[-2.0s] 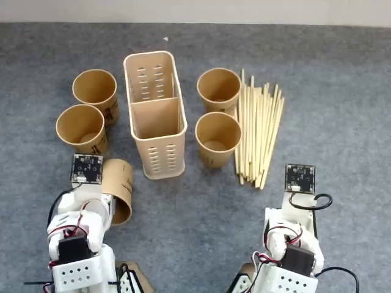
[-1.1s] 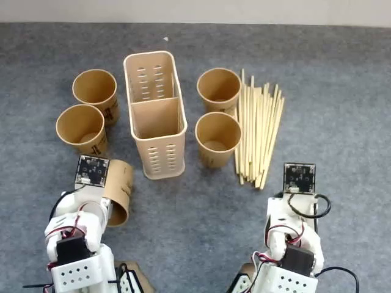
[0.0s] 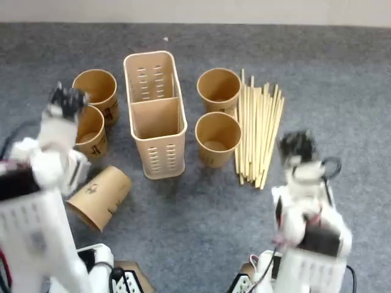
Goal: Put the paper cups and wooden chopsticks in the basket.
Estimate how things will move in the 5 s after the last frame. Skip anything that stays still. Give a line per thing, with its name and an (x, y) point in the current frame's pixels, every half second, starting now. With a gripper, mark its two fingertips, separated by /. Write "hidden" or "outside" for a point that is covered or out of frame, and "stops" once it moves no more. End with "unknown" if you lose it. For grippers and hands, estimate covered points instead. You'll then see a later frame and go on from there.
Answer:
brown paper cup: (82, 131) (82, 131) (82, 131) (82, 131) (82, 131) (82, 131) (80, 130) (76, 129) (45, 101) (112, 59) (155, 73)
brown paper cup: (218, 139) (218, 139) (218, 139) (215, 140) (210, 140) (213, 140) (216, 140) (216, 140) (213, 122) (218, 95) (218, 98)
left gripper: (76, 170)/(58, 166) (68, 144)/(45, 145) (61, 118)/(31, 123) (63, 115)/(32, 121) (71, 125)/(42, 132) (76, 132)/(48, 138) (73, 131)/(54, 136) (68, 131)/(61, 133) (32, 107)/(25, 109) (93, 66)/(87, 66) (139, 79)/(133, 77)
right gripper: (289, 187)/(299, 186) (271, 162)/(286, 160) (254, 137)/(273, 134) (242, 128)/(264, 125) (234, 131)/(257, 127) (233, 129)/(257, 125) (232, 133)/(252, 129) (228, 142)/(243, 138) (230, 125)/(238, 123) (239, 105)/(247, 103) (239, 107)/(247, 105)

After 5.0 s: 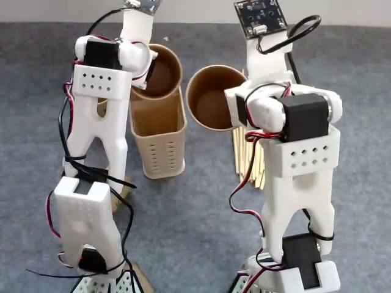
brown paper cup: (155, 73) (152, 79) (151, 82) stops
brown paper cup: (100, 198) (100, 198) (100, 198) (100, 198) (100, 198) (100, 198) (101, 198) (106, 193) (87, 172) (63, 136) (86, 116)
brown paper cup: (218, 98) (200, 83) (182, 73) (166, 70) (150, 75) stops
left gripper: (139, 79)/(133, 77) (124, 55)/(95, 57) (101, 44)/(59, 50) (66, 50)/(25, 59) (78, 84)/(40, 93) (63, 169)/(34, 163) (78, 207)/(54, 192) (89, 207)/(76, 195) (75, 190)/(68, 184) (44, 164)/(36, 162) (67, 141)/(58, 139)
right gripper: (239, 107)/(247, 105) (222, 93)/(230, 90) (204, 84)/(212, 81) (185, 81)/(193, 78) (174, 75)/(194, 69) (194, 103)/(216, 94) (212, 131)/(235, 121) (218, 142)/(241, 132) (219, 143)/(241, 133) (239, 142)/(262, 137) (241, 150)/(269, 146)

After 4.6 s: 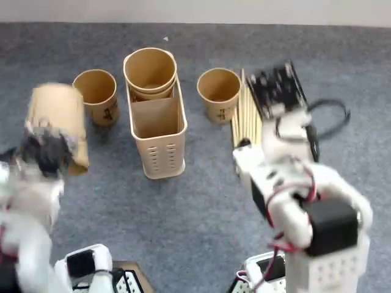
brown paper cup: (97, 97) hidden hidden hidden hidden (97, 97) (97, 97) (83, 91) (128, 46) (148, 41) (143, 54)
brown paper cup: (58, 128) (93, 113) (128, 97) (162, 81) (156, 76) (150, 71) stops
left gripper: (37, 159)/(29, 157) (75, 137)/(65, 135) (112, 115)/(101, 113) (150, 93)/(137, 90) (122, 67)/(98, 73) (93, 42)/(59, 56) (76, 72)/(53, 87) (71, 89)/(64, 92) (107, 57)/(101, 59) (128, 53)/(121, 54) (129, 53)/(111, 57)
right gripper: (244, 141)/(268, 137) (240, 153)/(269, 148) (237, 165)/(271, 159) (233, 176)/(272, 169) (233, 178)/(274, 169) (233, 179)/(275, 169) stops

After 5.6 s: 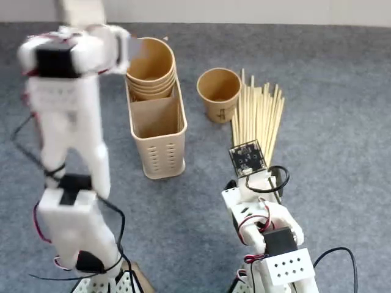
brown paper cup: (219, 95) (219, 95) (219, 95) (219, 95) (219, 95) (219, 95) (219, 95) (217, 96) (210, 89) (199, 69) (181, 60)
left gripper: (141, 49)/(101, 56) (109, 53)/(71, 62) (72, 52)/(32, 64) (63, 74)/(23, 86) (93, 121)/(53, 130) (94, 122)/(59, 130) stops
right gripper: (232, 181)/(274, 170) (237, 175)/(280, 166) (242, 169)/(287, 161) (240, 150)/(282, 143) (229, 114)/(265, 108) (227, 93)/(261, 88) (219, 95)/(250, 89) (214, 97)/(237, 92) (216, 93)/(228, 90) (214, 77)/(224, 74) (204, 71)/(212, 68)

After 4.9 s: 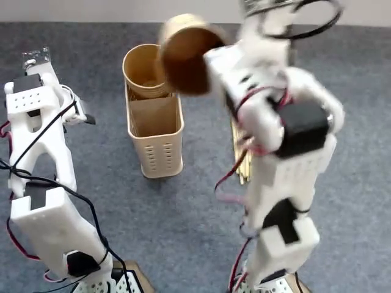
brown paper cup: (149, 71) (130, 61) (148, 71) (151, 72) (150, 72) (149, 71) (149, 68) (153, 68) stops
brown paper cup: (150, 76) (132, 65) hidden (152, 76) (151, 76) (150, 76) (149, 73) (153, 73) stops
brown paper cup: (150, 81) (134, 70) hidden (152, 81) (151, 81) (150, 80) (150, 78) (154, 78) stops
brown paper cup: (192, 55) (152, 75) (152, 67) (155, 63) (151, 64) (148, 64) (147, 61) (152, 61) (152, 62) (151, 65) (152, 66)
beige plastic basket: (155, 114) (146, 106) (157, 112) (158, 113) (158, 113) (158, 112) (159, 108) stops
left gripper: (95, 123)/(60, 132) (96, 124)/(62, 133) (99, 125)/(66, 133) (99, 125)/(67, 133) (113, 127)/(82, 133) (134, 133)/(106, 135) (141, 136)/(113, 137) (139, 134)/(111, 135) stops
right gripper: (213, 66)/(221, 62) (177, 86)/(185, 83) (175, 74)/(183, 71) (174, 74)/(183, 71) (167, 82)/(187, 74) (159, 92)/(193, 79) (161, 92)/(200, 76) (165, 84)/(204, 68) (164, 80)/(205, 62) (162, 84)/(201, 68) (168, 80)/(208, 65)

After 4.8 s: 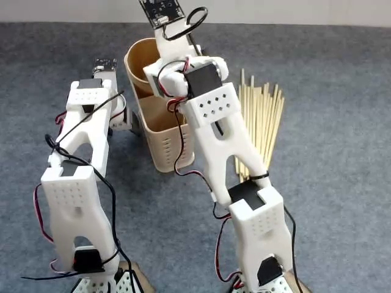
brown paper cup: (154, 83) (154, 82) (164, 80) (170, 80) stops
brown paper cup: (152, 70) (153, 69) (164, 68) (170, 68) stops
brown paper cup: (153, 74) (154, 74) (164, 73) (170, 72) stops
brown paper cup: (153, 79) (154, 77) (164, 76) (170, 76) stops
brown paper cup: (152, 66) (153, 65) (164, 64) (170, 63) stops
beige plastic basket: (160, 110) (160, 110) (169, 109) (174, 108) stops
wooden chopsticks: (261, 134) hidden (261, 134) (261, 134) (260, 134) (259, 134) (266, 124) (275, 110) (282, 73) (246, 45) (200, 48)
left gripper: (139, 134)/(111, 135) (140, 133)/(112, 133) (148, 129)/(120, 128) (129, 124)/(103, 128) (115, 121)/(90, 129) (117, 121)/(92, 128) stops
right gripper: (163, 85)/(201, 68) (178, 71)/(222, 59) (235, 91)/(277, 87) (258, 123)/(292, 122) (253, 138)/(275, 136) (258, 142)/(267, 141) (265, 131)/(272, 131) (274, 118)/(280, 118) (280, 81)/(285, 81) (242, 44)/(249, 45) (194, 41)/(203, 40)

